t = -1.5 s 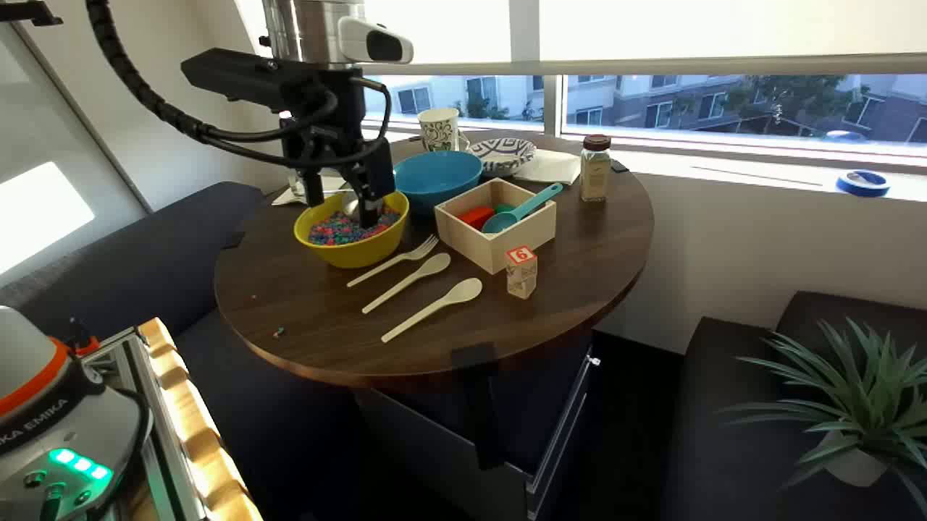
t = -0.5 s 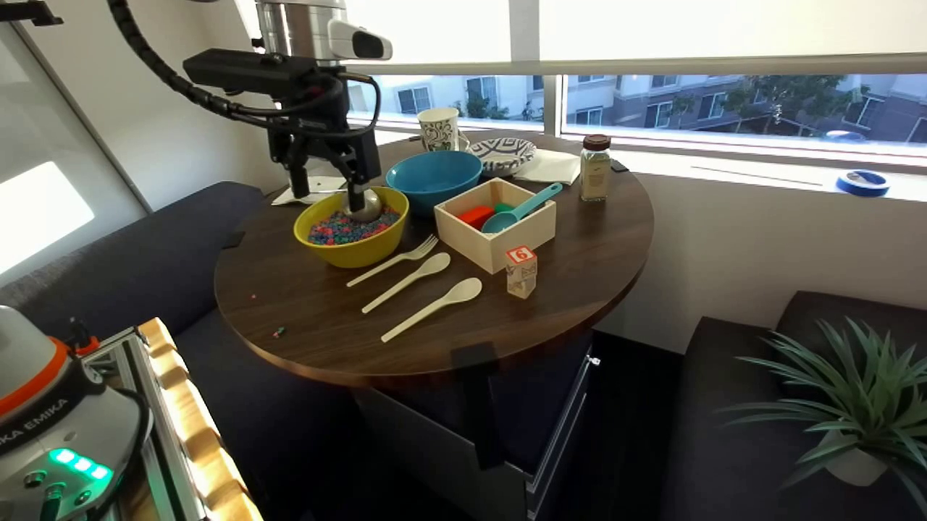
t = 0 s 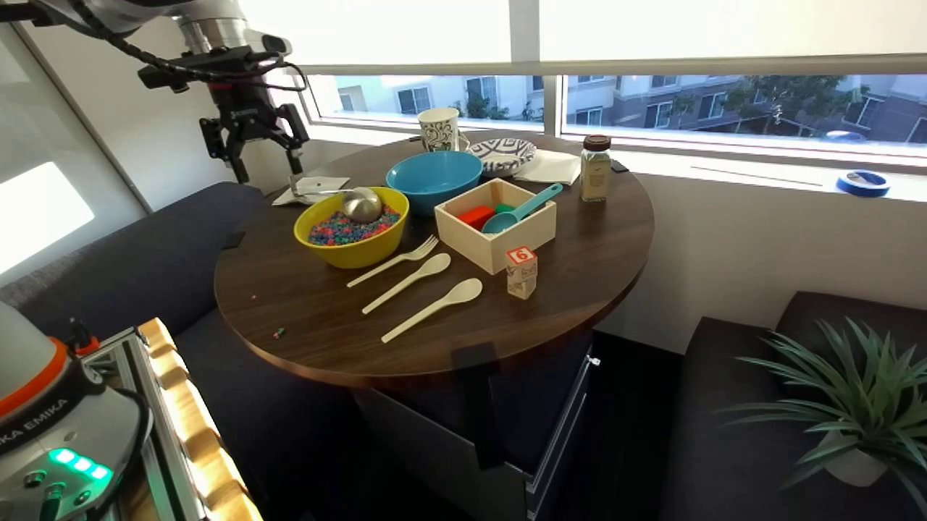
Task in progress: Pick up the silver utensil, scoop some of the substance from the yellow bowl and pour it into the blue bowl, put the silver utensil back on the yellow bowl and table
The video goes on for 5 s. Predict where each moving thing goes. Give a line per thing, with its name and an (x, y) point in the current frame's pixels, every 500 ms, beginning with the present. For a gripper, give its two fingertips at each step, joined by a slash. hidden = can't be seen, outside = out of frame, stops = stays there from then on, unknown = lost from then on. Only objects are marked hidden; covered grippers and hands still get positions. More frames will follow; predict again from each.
gripper: (297, 173)/(247, 182) (276, 174)/(231, 201) (292, 169)/(254, 203) (298, 150)/(271, 188) (312, 151)/(294, 191) (318, 169)/(302, 209) (318, 168)/(302, 208) (316, 164)/(304, 205) (325, 163)/(318, 205) (343, 179)/(339, 203) (335, 178)/(332, 199)

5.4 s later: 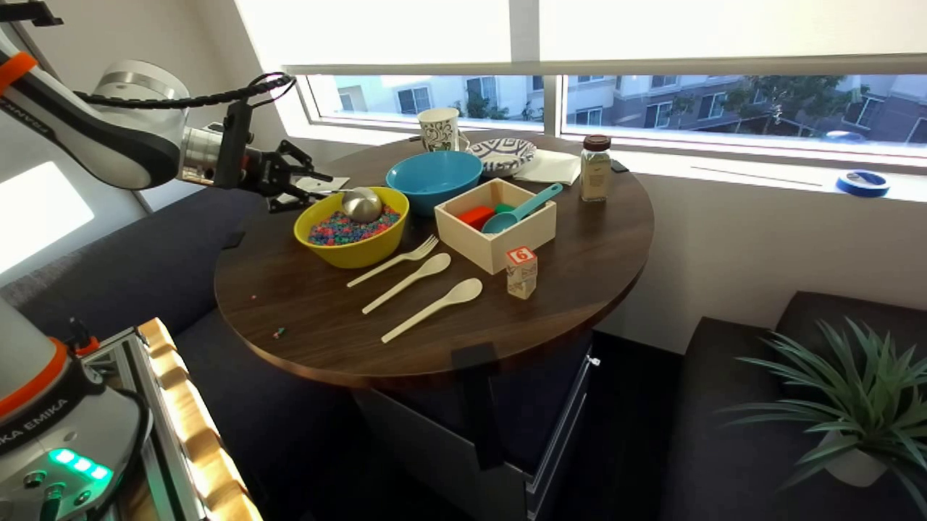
silver ladle: (346, 201) (346, 201) (346, 201) (346, 201) (346, 201) (345, 197) (343, 178) (340, 164) (339, 147) (341, 139) (343, 149)
gripper: (330, 179)/(328, 197) (331, 181)/(329, 195) (331, 182)/(330, 194) (337, 188)/(335, 199) (336, 189)/(335, 195) (335, 189)/(334, 193) (333, 183)/(333, 184) (331, 172)/(331, 174) (319, 130)/(319, 132) (327, 108)/(327, 110) (331, 115)/(331, 117)

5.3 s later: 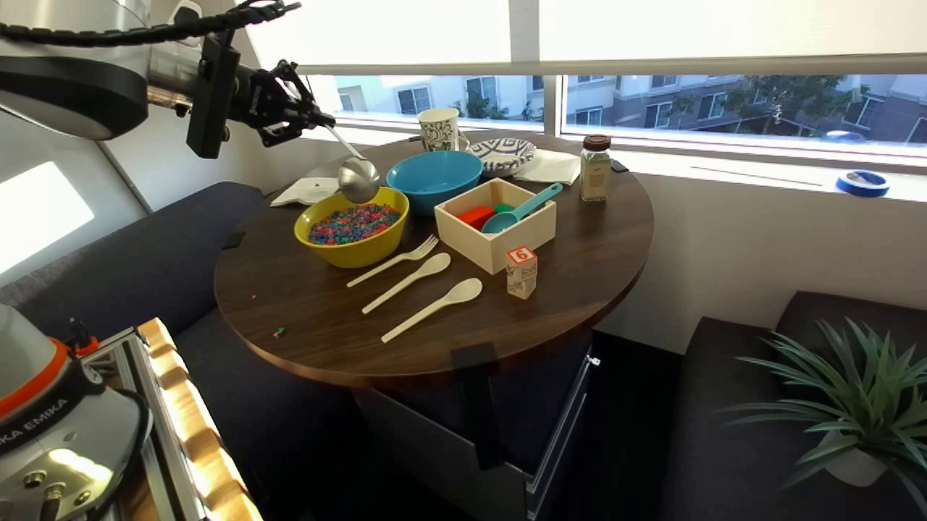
silver ladle: (343, 153) (347, 166) (347, 178) (343, 184) (337, 179) (337, 172) (336, 166) stops
gripper: (333, 121)/(332, 123) (340, 135)/(339, 137) (340, 151)/(340, 153) (334, 153)/(333, 154) (330, 145)/(329, 147) (327, 137)/(326, 138) (332, 133)/(330, 135) (337, 134)/(335, 135) (341, 134)/(340, 134) stops

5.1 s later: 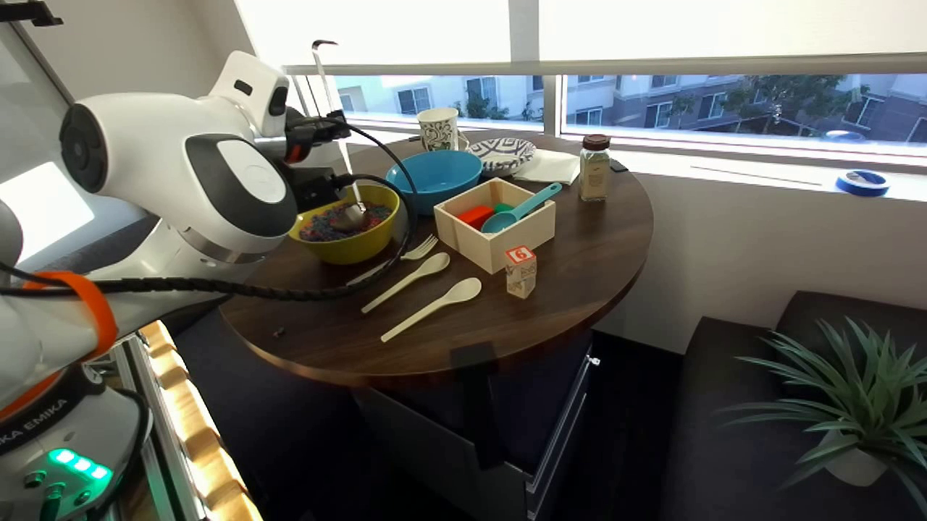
silver ladle: (342, 161) (340, 155) (339, 138) (342, 130) (344, 123) (343, 111) (353, 102) (374, 103) (395, 104) (408, 106) (406, 111)
gripper: (346, 130)/(344, 131) (345, 123)/(343, 124) (345, 107)/(343, 107) (350, 100)/(348, 100) (353, 92)/(351, 92) (342, 87)/(340, 87) (354, 50)/(352, 51) (383, 18)/(381, 19) (402, 39)/(400, 40) (393, 61)/(392, 62) (382, 73)/(381, 74)

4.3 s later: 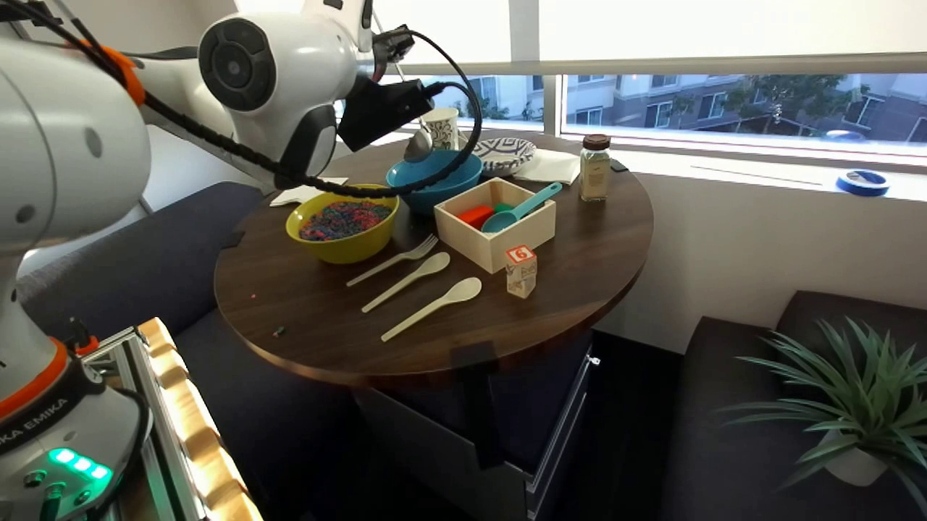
silver ladle: (408, 104) (407, 110) (405, 115) (403, 122) (401, 132) (388, 152) (383, 151) (381, 151) (378, 152) (366, 154) (336, 156)
gripper: (397, 55)/(396, 57) (387, 68)/(385, 70) (373, 85)/(372, 86) (376, 100)/(376, 102) (380, 111)/(379, 113) (372, 130)/(371, 131) (375, 120)/(374, 122) (378, 119)/(377, 121) (381, 121)/(380, 123) (372, 132)/(372, 134) (345, 133)/(344, 135)

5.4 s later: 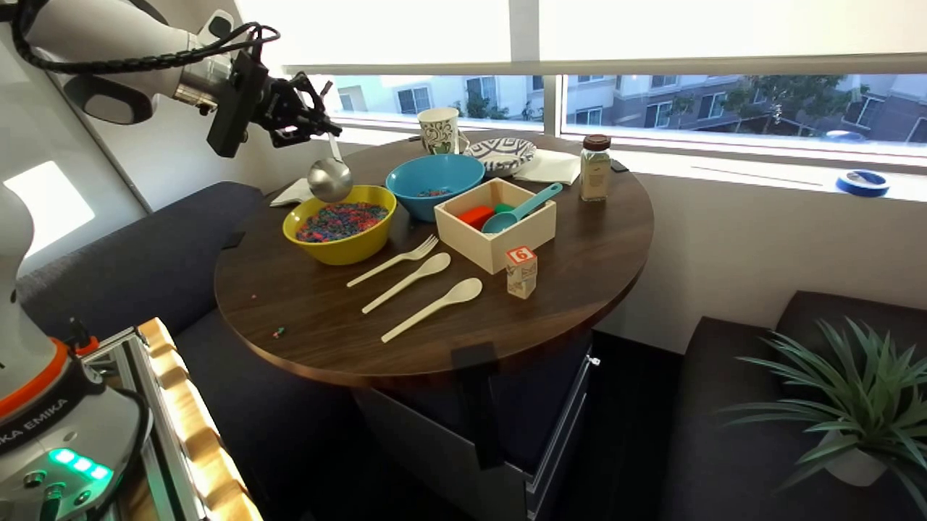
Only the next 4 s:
silver ladle: (330, 159) (335, 167) (342, 182) (346, 192) (350, 197) (368, 191) stops
gripper: (339, 130)/(338, 132) (345, 136)/(344, 138) (353, 151)/(352, 153) (357, 163)/(356, 164) (360, 169)/(357, 173) (364, 174)/(355, 184) (361, 157)/(337, 187) (372, 141)/(342, 172) (372, 140)/(342, 171)

